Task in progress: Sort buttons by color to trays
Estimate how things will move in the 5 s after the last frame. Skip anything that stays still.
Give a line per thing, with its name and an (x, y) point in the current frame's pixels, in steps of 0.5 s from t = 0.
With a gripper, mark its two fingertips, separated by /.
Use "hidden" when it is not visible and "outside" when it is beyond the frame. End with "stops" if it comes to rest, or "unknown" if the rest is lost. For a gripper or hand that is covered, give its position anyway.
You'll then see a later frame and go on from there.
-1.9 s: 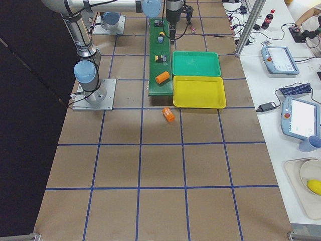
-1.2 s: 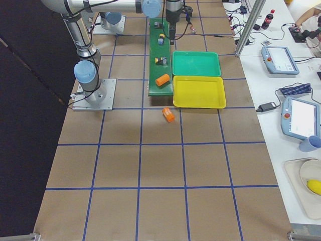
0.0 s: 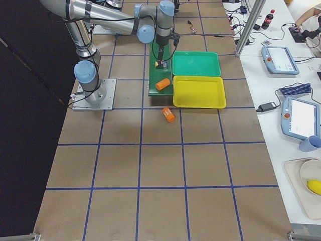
plain orange cylinder: (162, 84) (163, 86) (163, 88) (166, 96) (168, 104) (170, 107) stops
orange cylinder with white print: (169, 114) (169, 114) (169, 115) (168, 116) (168, 117) (166, 118) (162, 120) (160, 121) stops
yellow push button: (161, 65) (161, 66) (162, 67) (162, 68) (162, 69) (171, 74) (185, 83) (193, 91) (191, 96) (190, 102) (190, 102)
robot's left gripper: (173, 12)/(174, 14) (174, 7)/(176, 9) (168, 10)/(171, 12) (161, 16)/(165, 17) (160, 19)/(164, 20) (159, 19)/(165, 20) (162, 11)/(172, 13) outside/(173, 4) outside/(171, 2) outside/(169, 5) (167, 1)/(167, 7)
robot's right gripper: (159, 55)/(159, 64) (156, 61)/(155, 70) (158, 61)/(157, 70) (158, 64)/(157, 72) (158, 68)/(158, 72) (165, 67)/(165, 71) (183, 76)/(183, 80) (188, 95)/(189, 99) (187, 97)/(188, 104) (184, 89)/(186, 99) (171, 78)/(173, 88)

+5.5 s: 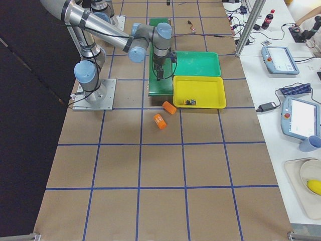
yellow push button: hidden hidden hidden (162, 65) (162, 66) (162, 68) (164, 69) (170, 70) (176, 71) (187, 81) (197, 91)
robot's right gripper: (155, 70)/(158, 80) (154, 69)/(157, 79) (156, 66)/(160, 75) (154, 66)/(162, 73) (154, 66)/(165, 71) (156, 68)/(166, 71) (158, 70)/(167, 72) (161, 71)/(167, 72) (174, 73)/(180, 74) (189, 89)/(195, 90) (194, 93)/(200, 94)

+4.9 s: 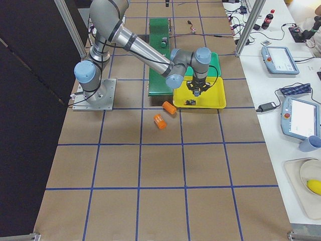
yellow push button: (197, 90) (195, 94) (193, 96) stops
green push button: hidden hidden hidden hidden hidden hidden (160, 66) (160, 68) (161, 69) (161, 71) (173, 63)
green push button: (164, 42) (164, 44) (164, 45) (164, 46) (165, 47) hidden hidden hidden hidden hidden (165, 57)
robot's left gripper: (166, 2)/(166, 8) (166, 3)/(166, 8) (166, 3)/(165, 9) (165, 3)/(165, 9) (165, 1)/(165, 7) outside/(163, 3) stops
robot's right gripper: (194, 93)/(200, 93) (192, 95)/(198, 96) (191, 97)/(197, 97) (187, 95)/(199, 96) (179, 82)/(191, 88) (170, 72)/(179, 81) (165, 64)/(173, 73) (163, 62)/(169, 71) (159, 67)/(164, 75) (160, 69)/(163, 74) (173, 62)/(176, 66)

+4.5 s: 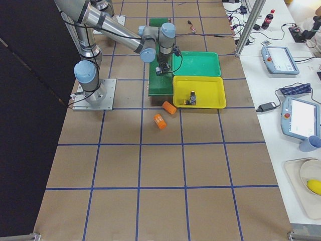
green push button: (161, 71) (174, 63) (186, 57) (189, 64) stops
green push button: hidden (165, 57) (165, 58) (165, 59) (165, 61) (165, 62) (165, 64) (169, 62) (178, 58) (189, 58) (193, 70)
robot's right gripper: (160, 69)/(163, 73) (173, 62)/(177, 66) (186, 52)/(190, 56) (185, 49)/(193, 57) (179, 51)/(187, 59) (165, 56)/(173, 63) (160, 61)/(168, 67) (163, 63)/(167, 67) (178, 55)/(183, 58) (187, 52)/(192, 55) (185, 50)/(194, 55)

